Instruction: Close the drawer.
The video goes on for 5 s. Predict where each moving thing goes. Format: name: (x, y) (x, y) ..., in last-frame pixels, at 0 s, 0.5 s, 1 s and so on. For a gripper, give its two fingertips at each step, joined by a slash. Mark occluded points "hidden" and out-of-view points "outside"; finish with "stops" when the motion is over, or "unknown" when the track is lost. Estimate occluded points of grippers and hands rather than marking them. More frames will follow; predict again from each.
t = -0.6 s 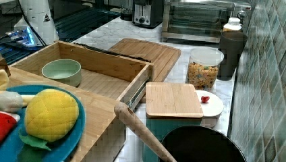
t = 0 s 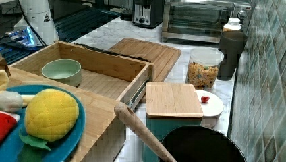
black robot gripper: (142, 6)/(146, 2) (141, 13)/(145, 9) (141, 20)/(144, 16) (144, 28)/(145, 25) (147, 36)/(149, 35) (140, 44)/(142, 43) (135, 52)/(137, 51) (131, 56)/(132, 55) (124, 57)/(125, 55) (118, 58)/(119, 57) (115, 63)/(117, 62)

